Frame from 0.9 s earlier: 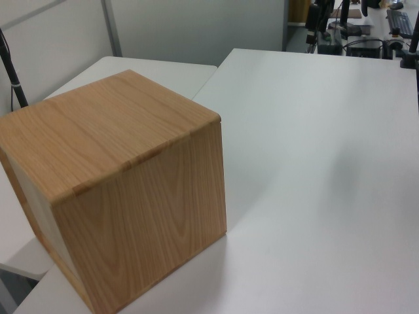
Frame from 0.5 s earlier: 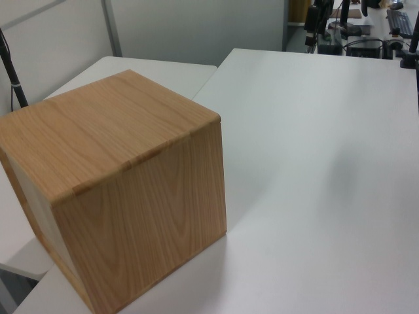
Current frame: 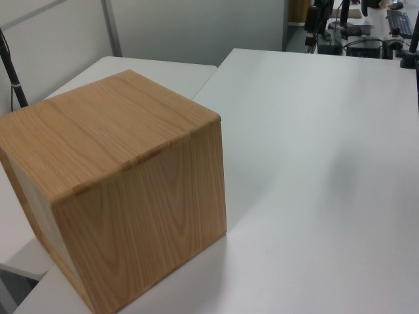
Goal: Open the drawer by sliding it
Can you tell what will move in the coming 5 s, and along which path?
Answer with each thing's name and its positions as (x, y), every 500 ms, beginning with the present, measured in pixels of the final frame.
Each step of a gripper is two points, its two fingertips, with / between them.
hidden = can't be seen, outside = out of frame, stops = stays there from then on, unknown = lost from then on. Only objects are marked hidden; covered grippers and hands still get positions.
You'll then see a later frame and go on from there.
wooden drawer: hidden hidden hidden hidden hidden hidden hidden hidden (138, 144) (158, 135) (178, 125)
gripper: (320, 34)/(309, 45) (317, 38)/(309, 50) (300, 53)/(288, 60) (244, 81)/(225, 79) (220, 97)/(199, 90) (205, 103)/(182, 95) (201, 116)/(178, 110) (188, 118)/(179, 115) (187, 115)/(184, 115) (206, 108)/(204, 107) (222, 100)/(220, 100)

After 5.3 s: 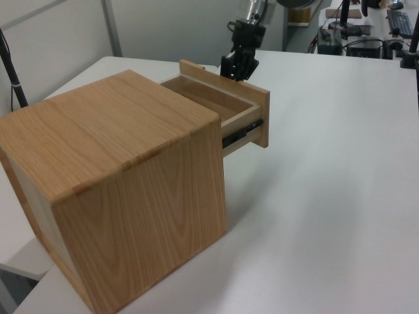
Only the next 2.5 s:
wooden drawer: (189, 120) (198, 114) (206, 110) (215, 107) stops
gripper: (232, 95)/(231, 95) (240, 90)/(239, 90) (253, 81)/(248, 82) (277, 54)/(262, 58) (311, 29)/(296, 35) (320, 20)/(307, 32)

